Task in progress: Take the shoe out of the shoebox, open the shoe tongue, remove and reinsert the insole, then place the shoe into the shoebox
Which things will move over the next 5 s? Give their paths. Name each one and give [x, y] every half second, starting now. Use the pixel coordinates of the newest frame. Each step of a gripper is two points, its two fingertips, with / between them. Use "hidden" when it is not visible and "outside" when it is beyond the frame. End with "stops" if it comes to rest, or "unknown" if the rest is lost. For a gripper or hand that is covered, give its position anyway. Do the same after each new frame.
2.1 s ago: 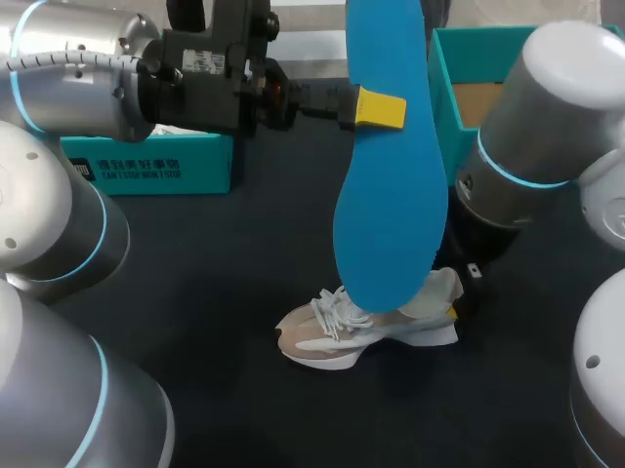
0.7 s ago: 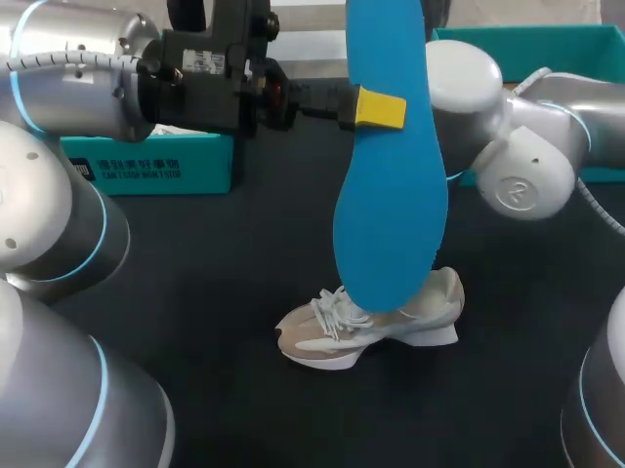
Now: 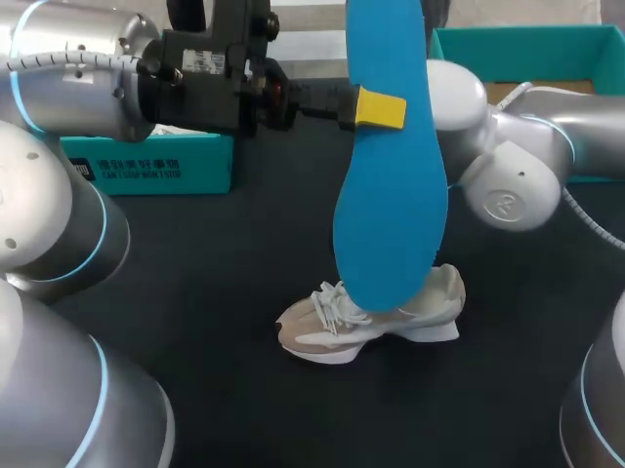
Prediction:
beige and white sneaker: [371, 318] [377, 307] [368, 295] [358, 284] [348, 292] [346, 306] [346, 313] [346, 316] stops
robot's right gripper: [375, 291]/[374, 289] [392, 289]/[393, 288] [399, 283]/[400, 282] [378, 280]/[379, 280] [365, 295]/[367, 295] [365, 308]/[366, 309] [356, 311]/[370, 314] [352, 282]/[395, 297] [396, 237]/[422, 260] [429, 195]/[423, 228] [447, 165]/[434, 204]

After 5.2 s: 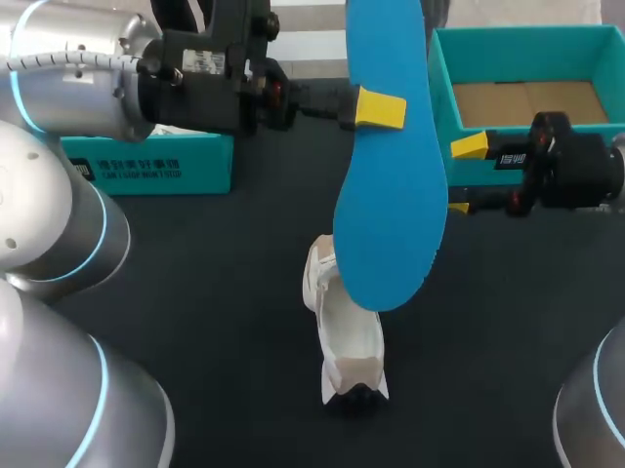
black and blue insole: [390, 150] [388, 148] [373, 113] [372, 121] [371, 130] [367, 137] [353, 141] [339, 145] [332, 146] [337, 143] [343, 141]
robot's left gripper: [403, 118]/[403, 118] [401, 119]/[401, 118] [387, 101]/[388, 103] [395, 111]/[396, 115] [369, 124]/[370, 128] [378, 135]/[378, 139] [391, 154]/[390, 158] [368, 143]/[367, 147] [355, 153]/[354, 156] [360, 140]/[359, 143] [360, 142]/[360, 146]
robot's right gripper: [449, 158]/[440, 199] [451, 159]/[441, 201] [451, 159]/[442, 201] [451, 160]/[442, 201] [451, 159]/[441, 200] [451, 159]/[442, 200] [453, 156]/[443, 198] [449, 150]/[440, 194] [450, 147]/[444, 192] [443, 139]/[437, 185] [437, 134]/[431, 181]

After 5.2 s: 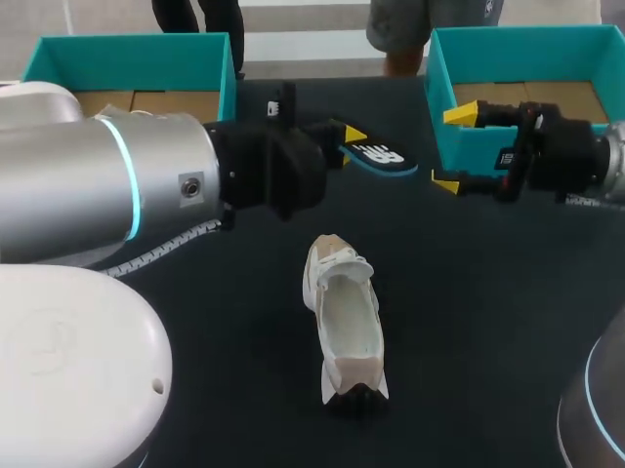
black and blue insole: [345, 139] [347, 140] [345, 141] [347, 142] [349, 137] [349, 141] [354, 147] [362, 149] [362, 150] [366, 150] [372, 166]
robot's left gripper: [360, 140]/[359, 144] [363, 139]/[363, 143] [362, 140]/[361, 143] [363, 145]/[362, 148] [359, 147]/[359, 150] [358, 147]/[358, 150] [366, 155]/[365, 158] [374, 155]/[373, 158] [374, 156]/[373, 159] [377, 149]/[374, 164] [364, 138]/[355, 196]
robot's right gripper: [441, 125]/[431, 176] [425, 108]/[411, 161] [420, 111]/[407, 165] [408, 105]/[399, 160] [408, 100]/[399, 154] [406, 104]/[399, 159] [385, 104]/[382, 142] [361, 112]/[360, 137] [361, 129]/[361, 132] [364, 130]/[364, 133] [369, 139]/[369, 142]

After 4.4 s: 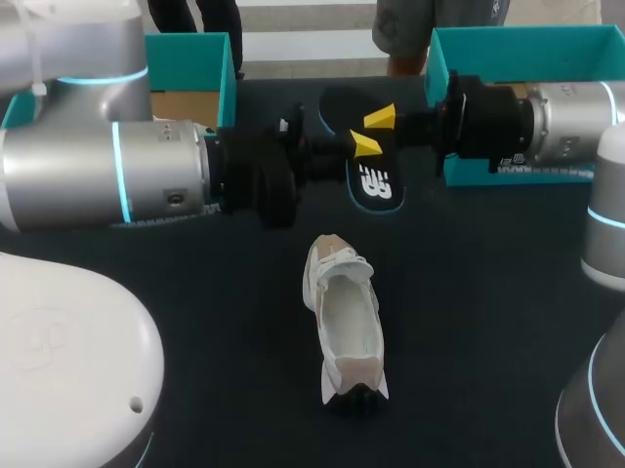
black and blue insole: [364, 147] [371, 163] [373, 169] [373, 171] [374, 174] [378, 176] [382, 178] [383, 181] [383, 182] [380, 183] [377, 183]
robot's left gripper: [377, 153]/[376, 159] [367, 138]/[359, 188] [341, 104]/[341, 171] [310, 86]/[325, 152] [299, 84]/[325, 146] [305, 82]/[329, 144] [298, 82]/[327, 140] [291, 81]/[319, 135] [291, 68]/[304, 125] [289, 56]/[295, 113] [285, 53]/[292, 109]
robot's right gripper: [363, 129]/[363, 132] [368, 134]/[367, 136] [371, 143]/[371, 145] [371, 144]/[371, 146] [373, 146]/[373, 148] [375, 150]/[375, 152] [385, 155]/[385, 157] [384, 155]/[384, 157] [381, 156]/[381, 159] [378, 158]/[378, 160] [375, 157]/[375, 159]

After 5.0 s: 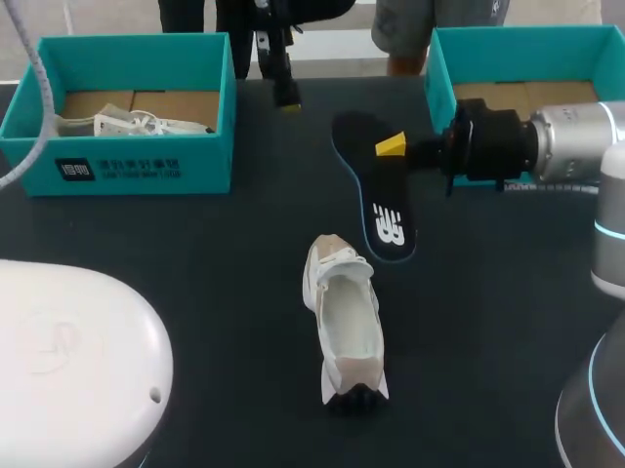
black and blue insole: [377, 183] [376, 182] [375, 180] [373, 177] [370, 170] [371, 167] [378, 164] [383, 161] [385, 162] [387, 162] [392, 157]
robot's left gripper: [285, 53]/[292, 109] [296, 50]/[292, 108] [333, 57]/[296, 108] [369, 69]/[308, 98] [388, 77]/[324, 93] [398, 67]/[335, 85] [399, 43]/[337, 74] [398, 33]/[337, 74] [396, 34]/[336, 76] [395, 34]/[335, 77] [411, 22]/[353, 70]
robot's right gripper: [375, 157]/[375, 159] [375, 162]/[375, 164] [373, 155]/[372, 157] [368, 152]/[368, 154] [366, 144]/[365, 146] [366, 141]/[366, 143] [375, 138]/[374, 140] [380, 135]/[379, 137] [386, 137]/[386, 139] [386, 137]/[385, 139] [390, 127]/[389, 129]

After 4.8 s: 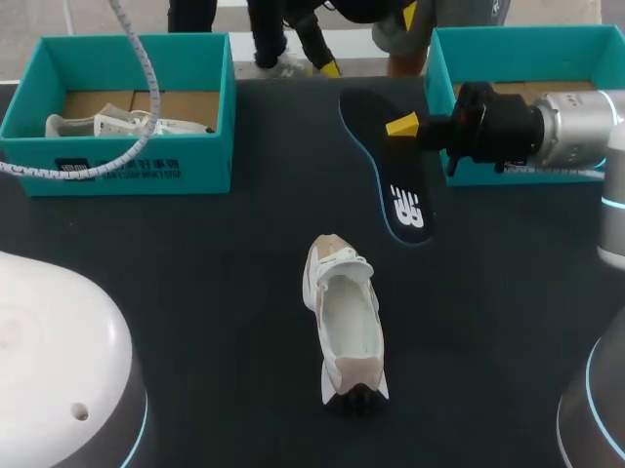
black and blue insole: [389, 163] [396, 149] [403, 135] [409, 131] [406, 135] [389, 139] [382, 140] [377, 142] [374, 145] [375, 160] [379, 182]
robot's left gripper: [399, 30]/[340, 74] [404, 25]/[349, 76] [378, 42]/[336, 100] [372, 51]/[337, 108] [366, 68]/[338, 121] [371, 83]/[357, 117] [373, 96]/[365, 117] [367, 104]/[365, 110] [365, 105]/[363, 109] [366, 117]/[365, 121] [368, 142]/[367, 146]
robot's right gripper: [386, 137]/[385, 139] [390, 121]/[390, 123] [400, 110]/[400, 112] [403, 107]/[402, 110] [404, 110]/[403, 112] [381, 117]/[380, 119] [373, 115]/[372, 117] [370, 118]/[370, 120] [372, 114]/[369, 128] [409, 92]/[393, 142] [434, 107]/[420, 156]

